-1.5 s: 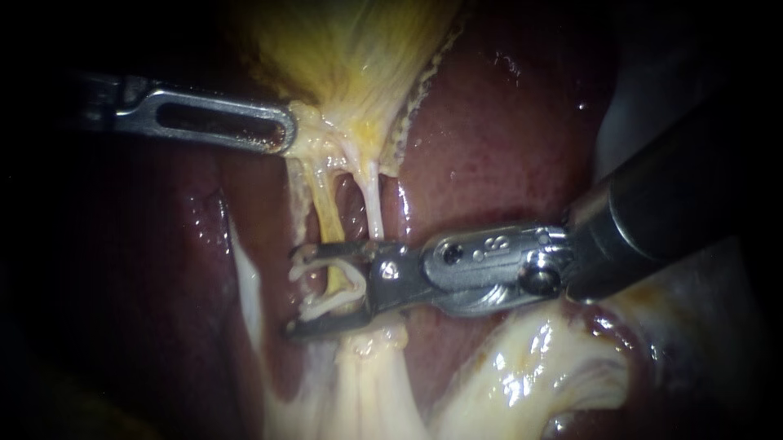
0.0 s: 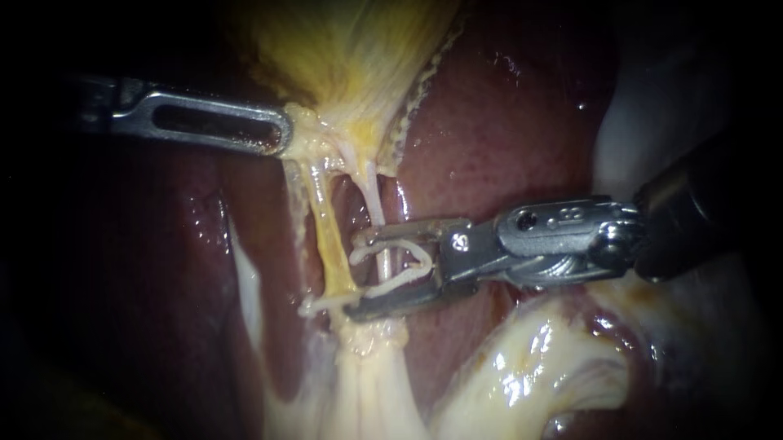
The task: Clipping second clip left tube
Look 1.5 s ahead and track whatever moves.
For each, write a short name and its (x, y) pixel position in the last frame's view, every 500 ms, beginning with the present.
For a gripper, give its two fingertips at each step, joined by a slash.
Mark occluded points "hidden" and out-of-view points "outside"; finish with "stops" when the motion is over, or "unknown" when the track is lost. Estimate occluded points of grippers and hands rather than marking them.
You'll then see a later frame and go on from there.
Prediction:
white surgical clip: (394, 266) (379, 249) (361, 269) (344, 297)
right gripper: (355, 240)/(349, 314) (338, 226)/(331, 293) (319, 249)/(316, 313) (298, 280)/(300, 343)

